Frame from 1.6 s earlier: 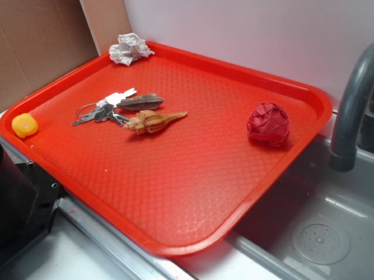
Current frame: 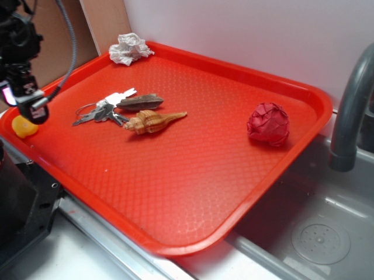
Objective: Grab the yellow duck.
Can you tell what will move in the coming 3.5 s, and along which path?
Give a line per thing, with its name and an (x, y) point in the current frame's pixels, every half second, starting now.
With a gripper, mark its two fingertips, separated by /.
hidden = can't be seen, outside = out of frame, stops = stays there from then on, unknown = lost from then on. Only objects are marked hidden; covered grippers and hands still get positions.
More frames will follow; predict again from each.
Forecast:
yellow rubber duck: (25, 125) (25, 125) (25, 125) (25, 127) (26, 118) (48, 57) (68, 4) (65, 0)
robot's right gripper: (29, 104)/(47, 119) (26, 103)/(43, 120) (28, 96)/(41, 119) (30, 121)/(42, 142) (29, 125)/(37, 138) (65, 54)/(79, 64) (72, 1)/(92, 6) outside/(96, 2)

